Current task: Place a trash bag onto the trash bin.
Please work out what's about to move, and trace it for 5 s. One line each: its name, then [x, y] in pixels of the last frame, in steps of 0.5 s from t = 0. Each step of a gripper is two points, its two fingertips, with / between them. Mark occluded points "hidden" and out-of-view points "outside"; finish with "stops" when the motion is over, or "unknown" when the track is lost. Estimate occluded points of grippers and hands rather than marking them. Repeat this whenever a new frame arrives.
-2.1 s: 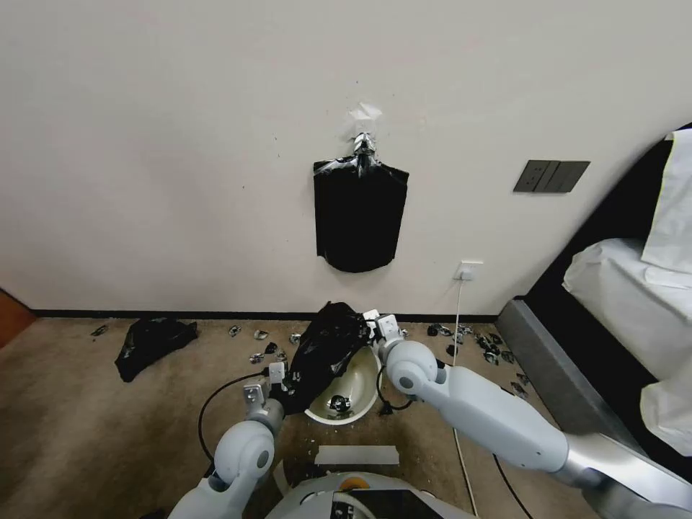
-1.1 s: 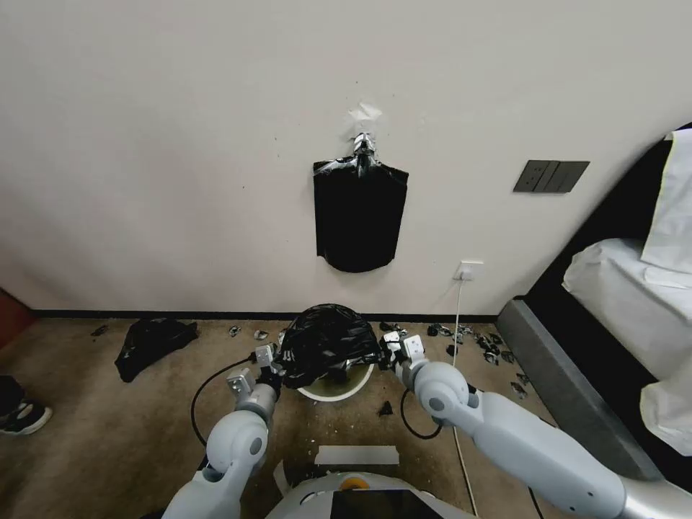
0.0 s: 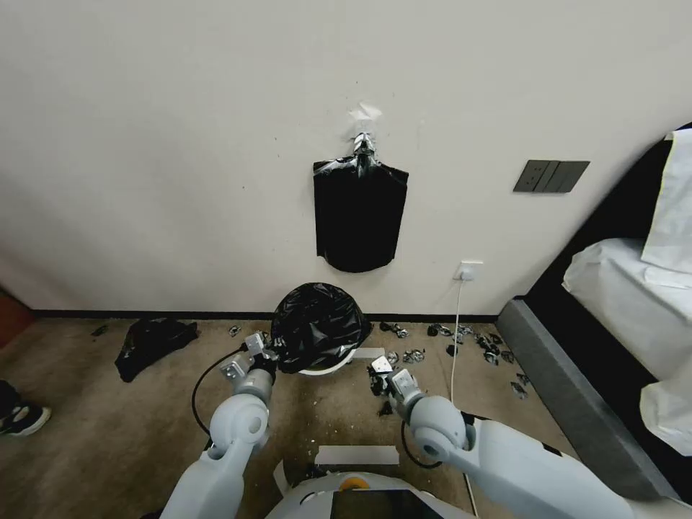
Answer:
black trash bag: [318, 327] [317, 327] [315, 327] [317, 327] [321, 327] [324, 328] [328, 330] [327, 337] [330, 337] stops
round white trash bin: [318, 332] [316, 332] [314, 332] [316, 332] [320, 333] [323, 333] [327, 334] [327, 334] [330, 337] stops
robot's left gripper: [282, 331]/[282, 331] [274, 329]/[274, 329] [276, 331]/[276, 331] [282, 331]/[282, 331] [284, 331]/[285, 331] [288, 330]/[288, 330] [291, 332]/[291, 332] [291, 332]/[291, 332] [296, 337]/[296, 337] [296, 341]/[296, 341] [296, 343]/[296, 343]
robot's right gripper: [370, 363]/[367, 365] [372, 340]/[357, 358] [355, 329]/[334, 365] [353, 327]/[335, 360] [341, 334]/[331, 358] [335, 354]/[333, 362] [326, 371]/[325, 375] [331, 396]/[331, 400] [343, 386]/[342, 390] [353, 380]/[353, 383] [354, 380]/[354, 383]

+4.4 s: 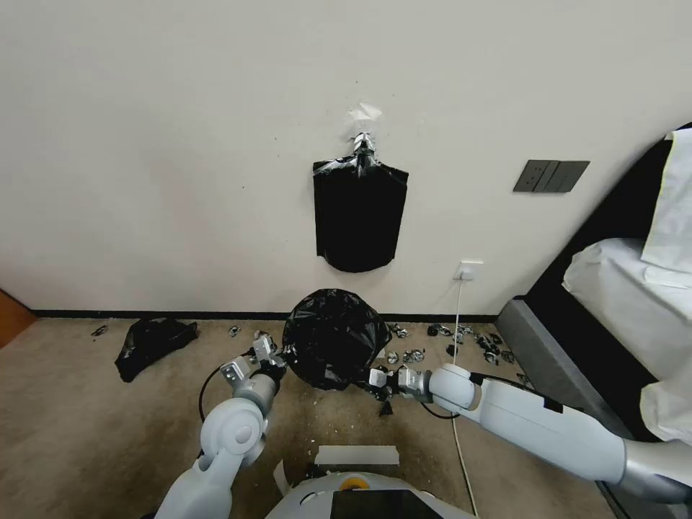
black trash bag: [333, 337] [332, 338] [331, 338] [327, 335] [321, 330] [318, 331] [320, 333] [322, 335] [323, 335] [325, 337] [328, 341]
round white trash bin: [332, 340] [332, 340] [331, 340] [327, 337] [321, 332] [318, 333] [320, 335] [322, 337] [323, 337] [325, 339] [328, 343]
robot's left gripper: [296, 340]/[296, 340] [295, 342]/[296, 342] [296, 344]/[296, 344] [291, 339]/[292, 338] [285, 335]/[285, 335] [280, 333]/[280, 333] [279, 326]/[280, 326] [285, 322]/[286, 322] [287, 321]/[287, 321] stops
robot's right gripper: [352, 381]/[351, 384] [354, 380]/[353, 383] [356, 378]/[355, 381] [361, 367]/[356, 382] [384, 353]/[370, 383] [389, 331]/[377, 350] [349, 343]/[347, 345] [337, 334]/[335, 337] [329, 332]/[326, 334] stops

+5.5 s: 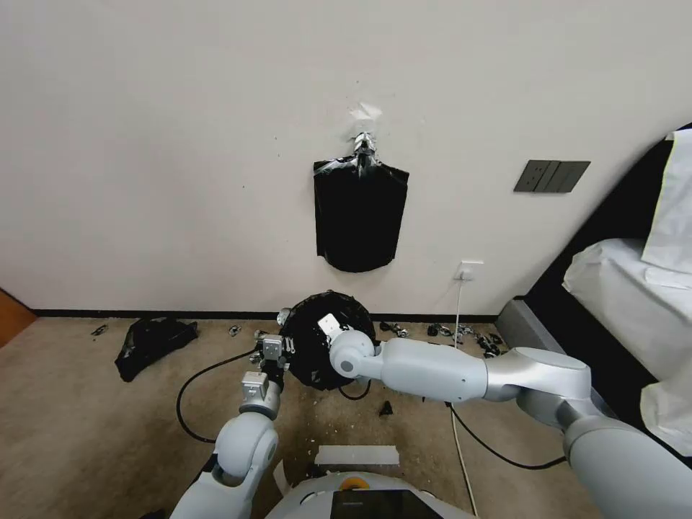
black trash bag: [328, 340] [328, 340] [328, 341] [327, 340] [326, 340] [320, 337] [329, 345] [344, 364] [353, 378] stops
round white trash bin: [328, 342] [328, 342] [328, 342] [327, 342] [326, 341] [320, 339] [329, 347] [344, 366] [353, 380] stops
robot's left gripper: [290, 324]/[290, 324] [290, 324]/[290, 324] [290, 324]/[291, 324] [290, 323]/[290, 323] [289, 324]/[289, 324] [285, 327]/[285, 327] [293, 340]/[293, 340] [310, 356]/[311, 356] [318, 370]/[318, 370] [317, 372]/[318, 372] [310, 373]/[322, 370]
robot's right gripper: [331, 334]/[328, 336] [329, 334]/[327, 335] [331, 333]/[329, 335] [331, 333]/[329, 335] [329, 334]/[326, 336] [324, 329]/[321, 332] [366, 275]/[362, 279] [408, 257]/[385, 275] [434, 264]/[394, 287] [435, 269]/[395, 290] [438, 271]/[398, 291]

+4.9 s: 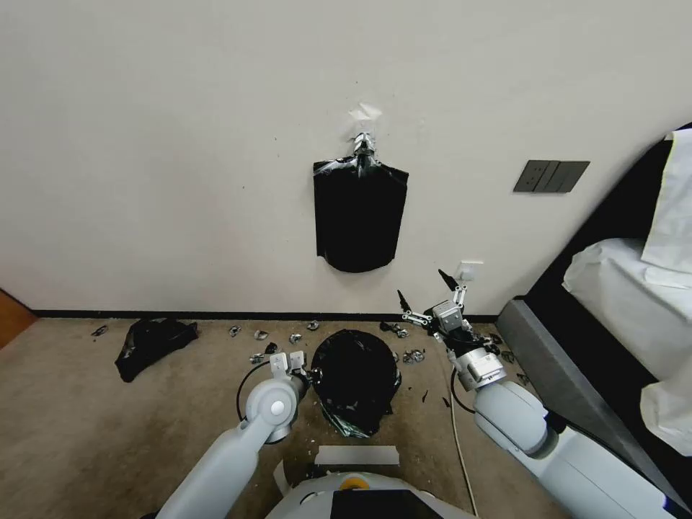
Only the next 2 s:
robot's left gripper: [313, 374]/[322, 371] [297, 368]/[322, 362] [236, 310]/[274, 308] [200, 316]/[245, 317] [216, 329]/[257, 328]
robot's right gripper: [438, 270]/[397, 291] [440, 274]/[400, 293] [497, 272]/[450, 278] [479, 311]/[438, 313] [465, 324]/[428, 325]

